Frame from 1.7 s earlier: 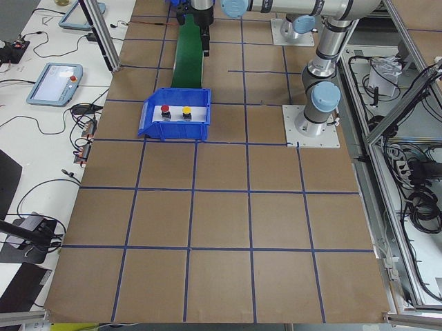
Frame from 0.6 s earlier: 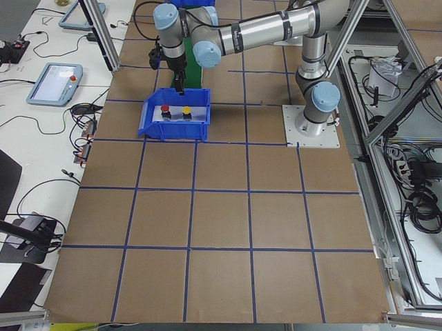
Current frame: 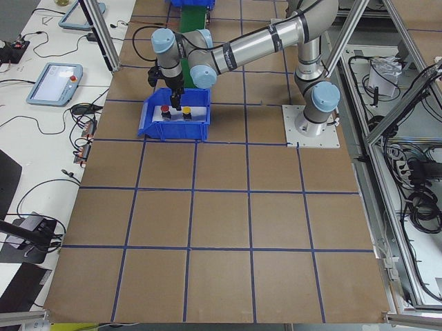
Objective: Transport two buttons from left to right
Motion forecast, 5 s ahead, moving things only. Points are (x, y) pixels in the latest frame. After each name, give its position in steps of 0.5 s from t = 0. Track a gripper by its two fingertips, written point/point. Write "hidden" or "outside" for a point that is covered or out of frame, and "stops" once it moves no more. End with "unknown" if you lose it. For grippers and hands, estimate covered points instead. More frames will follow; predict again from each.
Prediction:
yellow push button: (187, 114) (187, 114) (187, 114) (185, 111) (182, 104) (180, 87) (178, 71) (180, 72) (182, 74) (182, 72) hidden
robot's left gripper: (180, 110)/(183, 95) (183, 116)/(186, 101) (185, 119)/(188, 105) (188, 116)/(188, 110) (182, 109)/(183, 103) (180, 82)/(180, 76) (179, 73)/(179, 68) (181, 76)/(181, 71) (182, 79)/(183, 73) (175, 74)/(175, 61) (162, 93)/(161, 78)

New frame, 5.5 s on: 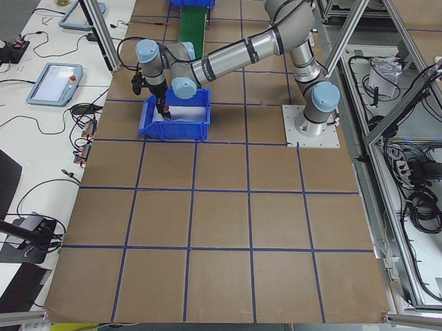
red push button: (166, 112) (166, 112) (166, 112) (166, 107) (168, 97) (170, 88) (176, 81) (182, 75) stops
robot's left gripper: (164, 114)/(164, 99) (167, 121)/(167, 106) (167, 118)/(167, 108) (166, 116)/(167, 109) (166, 105)/(167, 99) (173, 84)/(173, 78) (181, 74)/(180, 69) (183, 79)/(182, 74) (185, 79)/(184, 72) (180, 70)/(178, 57) (182, 67)/(181, 53)
robot's right gripper: outside (196, 0)/outside outside (191, 6)/(177, 3) (194, 7)/(180, 6) outside (199, 1)/outside (195, 10)/(181, 10) (195, 10)/(181, 10) (195, 8)/(181, 7) (193, 8)/(179, 5)

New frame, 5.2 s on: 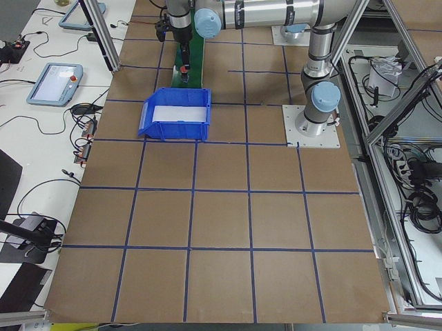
yellow push button: hidden hidden (186, 48) (186, 48) (186, 46) (186, 45) (186, 44) (186, 42) (186, 41) stops
red push button: (184, 74) (185, 72) (185, 70) (185, 69) (185, 68) (185, 66) (185, 64) (186, 63) (186, 62) stops
robot's left gripper: (188, 70)/(187, 56) (202, 61)/(201, 47) (203, 56)/(202, 42) (198, 58)/(198, 45) stops

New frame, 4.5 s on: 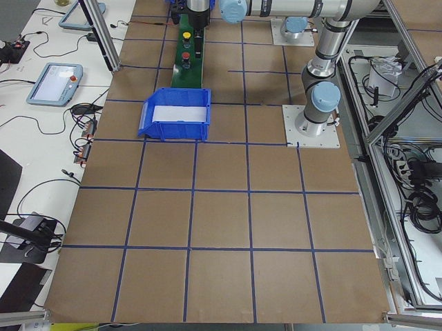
yellow push button: (186, 39) (187, 38) (187, 37) (187, 36) (187, 34) (187, 33) (188, 32) (188, 31) stops
red push button: (186, 60) (186, 58) (186, 57) (186, 56) (187, 54) (187, 53) (187, 51) (187, 50) (187, 49) stops

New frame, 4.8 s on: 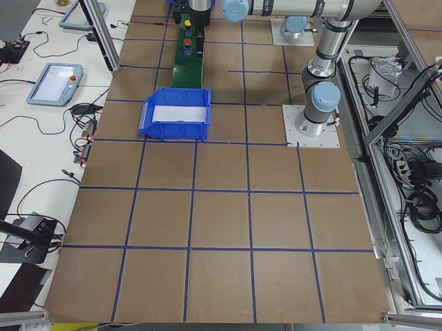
red push button: (187, 46) (187, 45) (188, 43) (188, 42) (188, 40) (188, 39) (189, 38) (189, 36) (189, 35) stops

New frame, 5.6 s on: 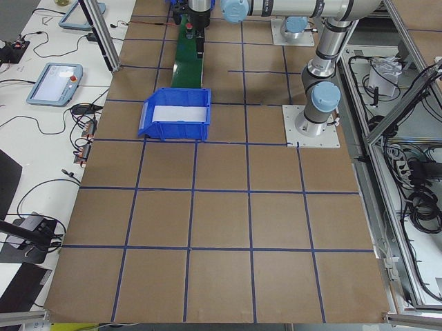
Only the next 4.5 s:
red push button: (189, 30) (190, 29) (190, 28) (190, 26) (190, 25) (190, 24) (190, 23) stops
robot's right gripper: (196, 16)/(182, 16) (192, 17)/(185, 17) (188, 11)/(181, 11) outside outside outside outside outside outside (193, 8)/(179, 8)

